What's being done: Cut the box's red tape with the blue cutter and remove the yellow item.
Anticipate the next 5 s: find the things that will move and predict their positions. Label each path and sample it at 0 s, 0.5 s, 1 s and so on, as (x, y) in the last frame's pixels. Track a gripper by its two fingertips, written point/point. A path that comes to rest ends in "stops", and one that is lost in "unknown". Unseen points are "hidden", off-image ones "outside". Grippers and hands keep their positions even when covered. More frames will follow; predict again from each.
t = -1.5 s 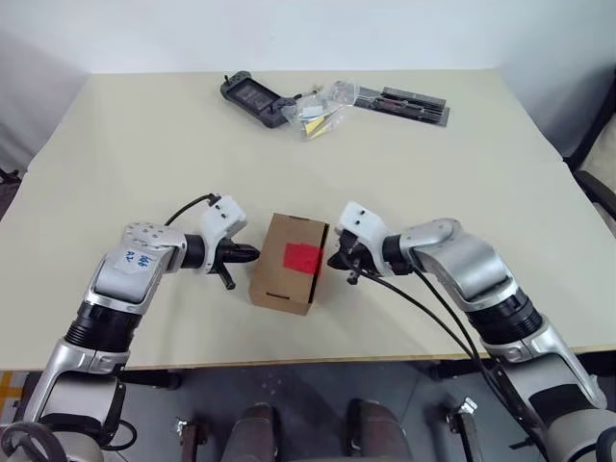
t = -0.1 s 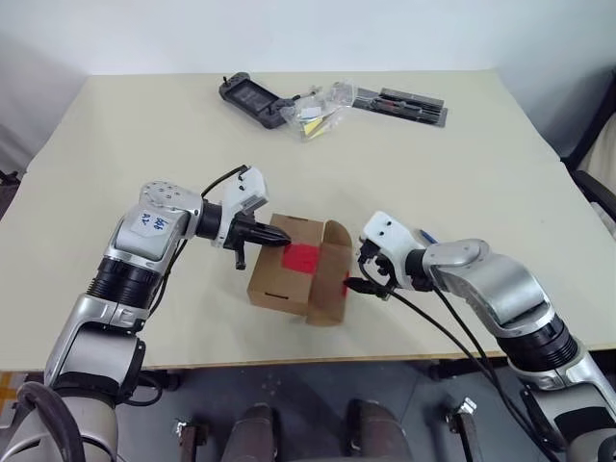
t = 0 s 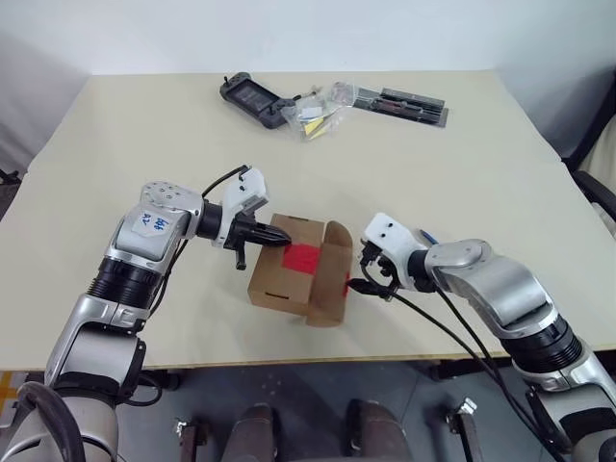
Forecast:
cardboard box with red tape: (299, 269) (299, 269) (298, 269) (293, 269) (301, 269) (322, 258) (345, 245) (352, 244) stops
left gripper: (291, 242)/(289, 238) (292, 241)/(290, 237) (293, 241)/(291, 237) (293, 242)/(291, 238) (296, 241)/(294, 237) (300, 241)/(298, 238) (305, 241)/(303, 239) (302, 219)/(300, 216) (306, 201)/(304, 198) (328, 249)/(326, 245) (308, 255)/(306, 251)
right gripper: (346, 283)/(362, 255) (332, 277)/(342, 262) (319, 271)/(322, 269) (315, 260)/(318, 258) (326, 260)/(329, 258) (340, 243)/(343, 240) (354, 221)/(357, 217) (362, 214)/(364, 209) (368, 213)/(368, 207) (367, 210)/(367, 204) (372, 209)/(371, 203)

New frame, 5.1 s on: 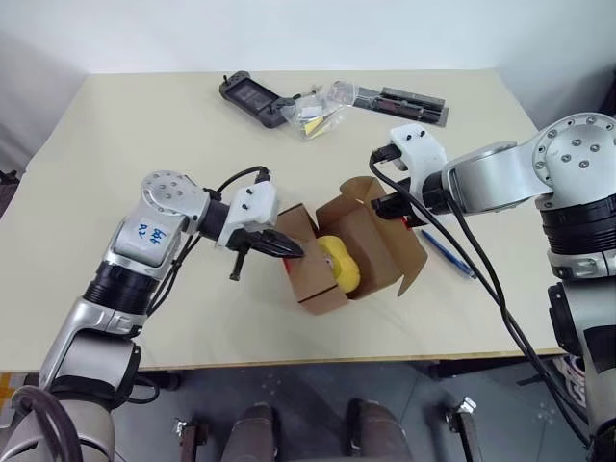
cardboard box with red tape: (349, 247) (351, 256) (353, 264) (351, 262) (347, 260) (340, 260) (348, 260) (348, 256) (346, 251) (345, 245) (358, 248)
yellow plush toy: (335, 264) (346, 269) (358, 275) (347, 274) (341, 271) (326, 269) (318, 269) (312, 267) (306, 266) (300, 265) (313, 263)
left gripper: (303, 256)/(301, 252) (303, 261)/(301, 257) (302, 267)/(300, 263) (299, 244)/(297, 241) (292, 244)/(290, 240) (277, 252)/(275, 248) (290, 272)/(289, 267) (282, 278)/(281, 263) (270, 280)/(267, 254) (257, 282)/(253, 245) (270, 250)/(264, 211)
right gripper: (373, 209)/(372, 202) (376, 225)/(374, 217) (379, 241)/(376, 232) (378, 237)/(376, 228) (378, 232)/(375, 224) (376, 228)/(374, 220) (379, 237)/(375, 230) (384, 234)/(389, 219) (390, 228)/(407, 203) (397, 222)/(424, 187) (406, 232)/(428, 189)

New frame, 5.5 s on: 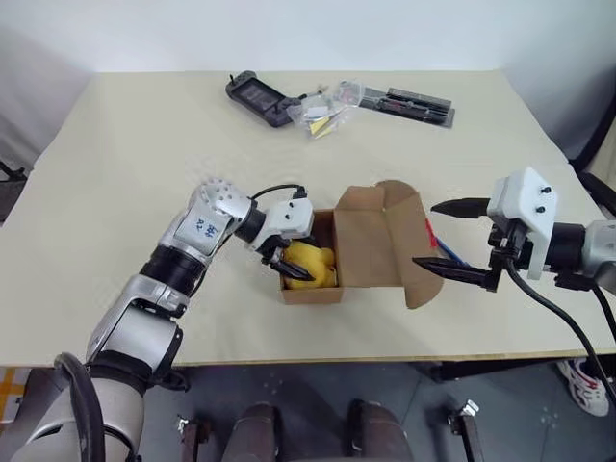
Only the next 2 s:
cardboard box with red tape: (356, 246) (356, 236) (341, 248) (330, 246) (339, 245)
yellow plush toy: (309, 266) (322, 248) (325, 223) (203, 175) (150, 224)
left gripper: (315, 279)/(319, 245) (328, 248)/(321, 231) (331, 218)/(321, 202) (205, 168)/(197, 165) (156, 218)/(145, 210)
right gripper: (412, 260)/(430, 209) (420, 261)/(442, 209) (423, 255)/(443, 201) (429, 248)/(443, 196) (431, 218)/(441, 173)

